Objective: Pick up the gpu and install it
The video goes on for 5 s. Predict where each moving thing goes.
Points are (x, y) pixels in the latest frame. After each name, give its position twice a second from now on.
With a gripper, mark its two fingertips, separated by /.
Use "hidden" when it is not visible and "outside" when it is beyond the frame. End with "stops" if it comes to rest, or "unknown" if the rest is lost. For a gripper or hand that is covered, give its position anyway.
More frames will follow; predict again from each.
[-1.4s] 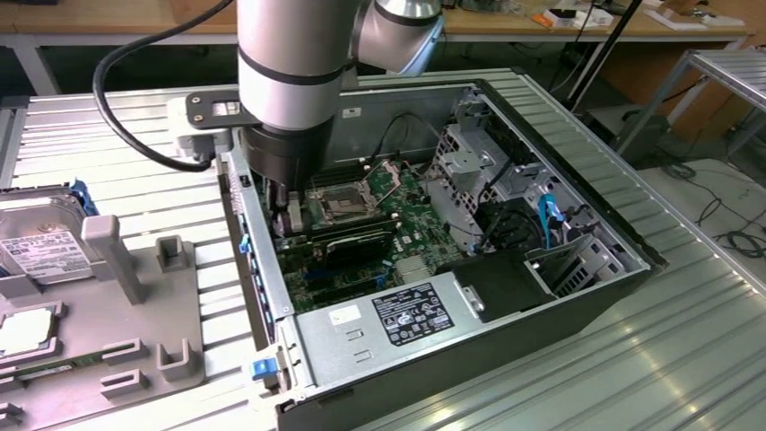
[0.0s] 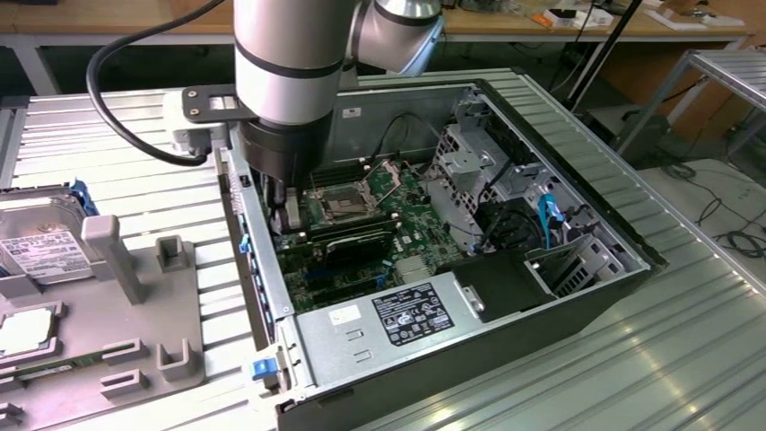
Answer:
gripper: (274, 228)/(274, 228) (273, 227)/(274, 228) (271, 227)/(271, 228) (269, 229)/(269, 229) (269, 231)/(269, 232) (270, 231)/(270, 232) (292, 226)/(293, 226) (309, 222)/(309, 223) (317, 224)/(317, 225) (334, 226)/(334, 227) (343, 230)/(343, 230)

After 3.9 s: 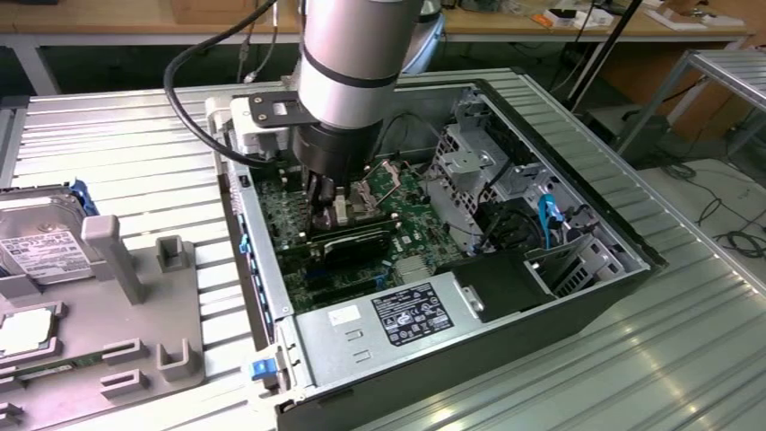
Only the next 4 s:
gripper: (315, 224)/(315, 225) (331, 226)/(331, 226) (342, 228)/(342, 229) (345, 234)/(345, 234) (345, 236)/(345, 237) (345, 238)/(345, 238) (345, 235)/(345, 235) (346, 226)/(346, 226) (348, 213)/(348, 213)

